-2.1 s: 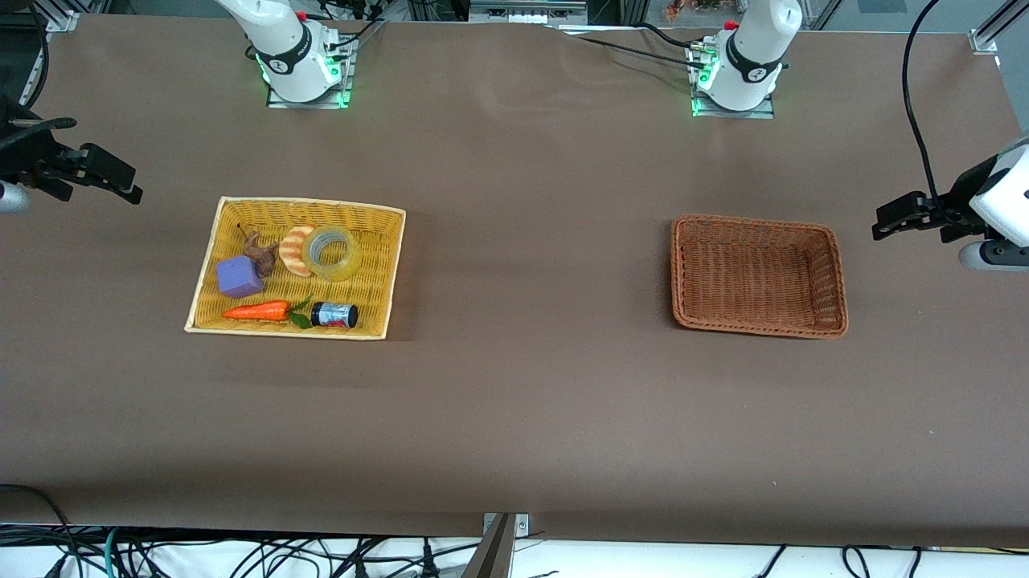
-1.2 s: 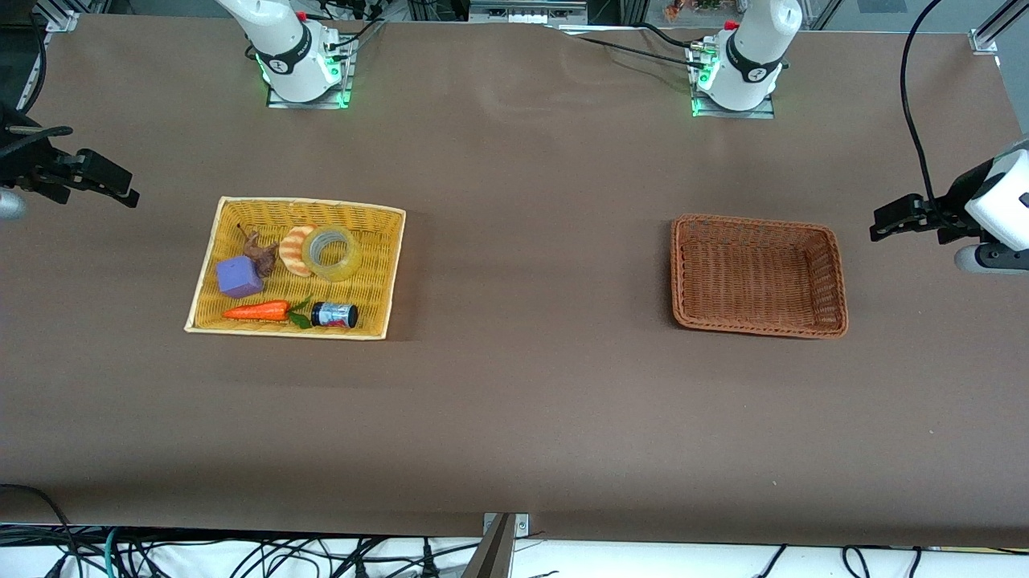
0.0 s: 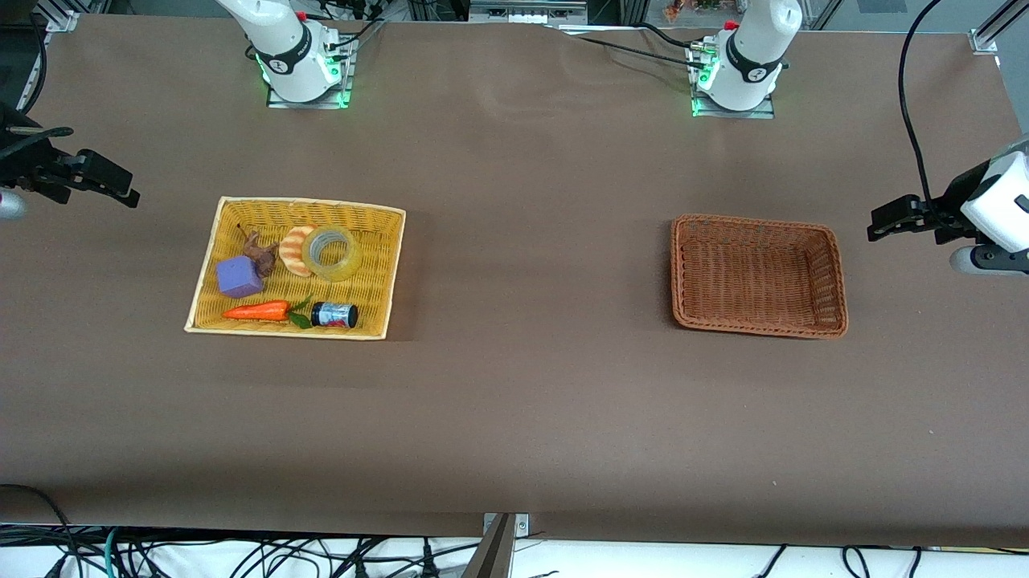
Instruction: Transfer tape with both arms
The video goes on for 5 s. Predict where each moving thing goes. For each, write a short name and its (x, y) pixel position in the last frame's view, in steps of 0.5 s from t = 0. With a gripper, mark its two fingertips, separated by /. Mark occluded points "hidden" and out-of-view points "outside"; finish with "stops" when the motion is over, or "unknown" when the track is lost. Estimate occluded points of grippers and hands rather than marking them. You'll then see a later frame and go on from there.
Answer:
robot's left gripper: (871, 234)/(934, 237) (871, 234)/(933, 237) (869, 234)/(932, 237) (821, 244)/(879, 251) (738, 253)/(791, 261) (734, 252)/(788, 260) (734, 252)/(787, 260) (734, 252)/(787, 260) (734, 252)/(787, 260) (734, 252)/(787, 260) (714, 248)/(768, 253)
robot's right gripper: (70, 198)/(133, 201) (70, 198)/(133, 201) (78, 202)/(141, 206) (182, 243)/(234, 247) (276, 263)/(320, 268) (321, 254)/(362, 259) (326, 249)/(366, 255) (339, 251)/(360, 254) (348, 257)/(358, 258) (377, 252)/(387, 254) (495, 250)/(506, 253)

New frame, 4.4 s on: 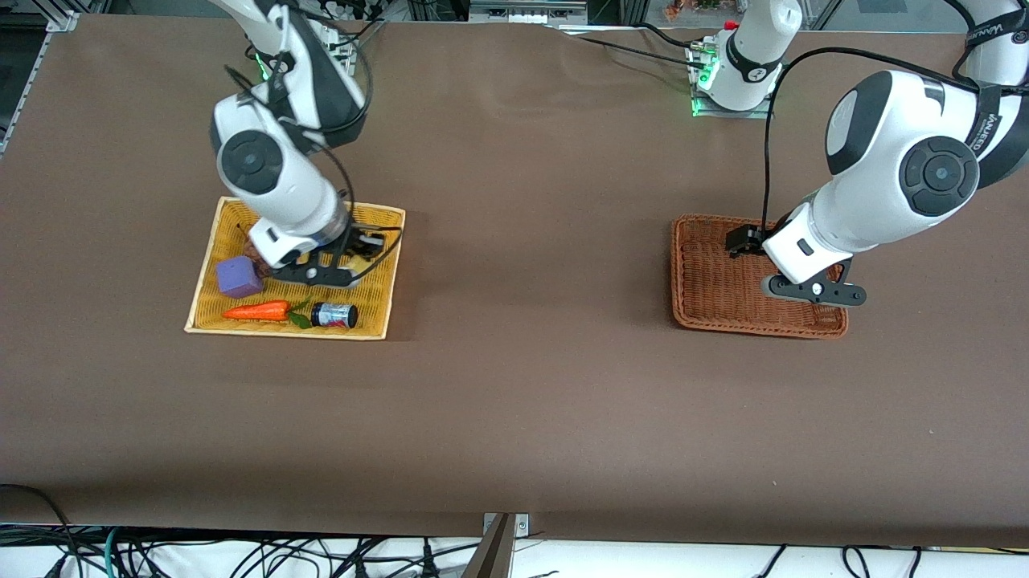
yellowish tape roll: hidden hidden (523, 250) hidden hidden hidden hidden (523, 250) (523, 250) (524, 245) (566, 254)
robot's left gripper: (734, 252)/(787, 260) (716, 248)/(770, 254) (698, 244)/(751, 247) (676, 252)/(728, 253) (659, 256)/(710, 257) (634, 262)/(681, 261) (573, 242)/(618, 241) (531, 231)/(571, 229) (528, 239)/(565, 236) (540, 242)/(551, 241) (579, 254)/(589, 253)
robot's right gripper: (357, 256)/(368, 257) (478, 248)/(489, 251) (531, 250)/(540, 252) (542, 253)/(551, 254) (530, 254)/(561, 258) (368, 272)/(424, 272) (224, 274)/(284, 273) (117, 265)/(175, 271) (36, 179)/(96, 188) (54, 166)/(117, 175) (58, 185)/(120, 193)

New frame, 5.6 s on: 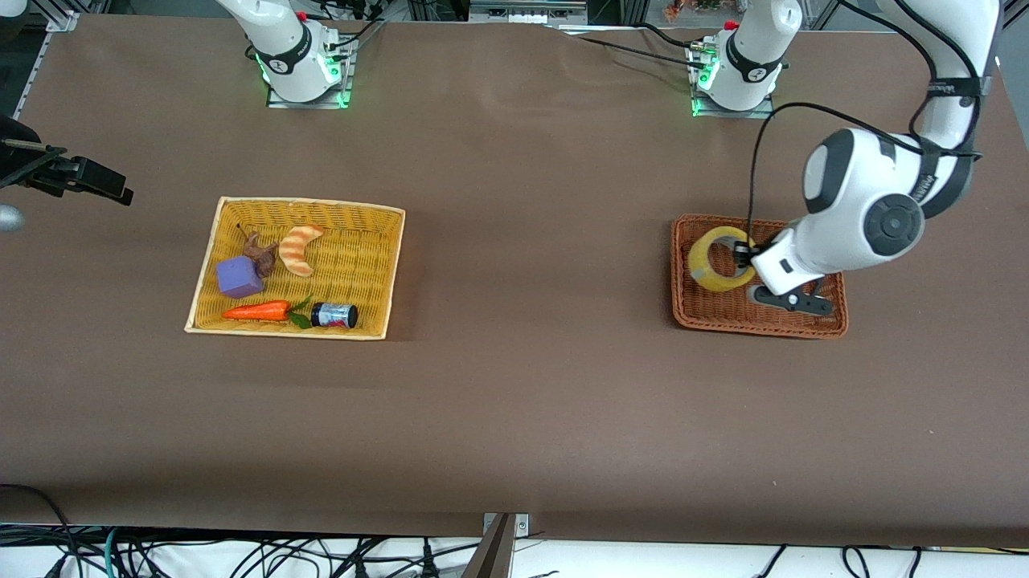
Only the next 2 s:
yellowish tape roll: (720, 258) (735, 281) stops
robot's left gripper: (738, 263)/(749, 265) (755, 286)/(765, 289) (756, 290)/(788, 300) (815, 250)/(873, 267) (851, 224)/(917, 241)

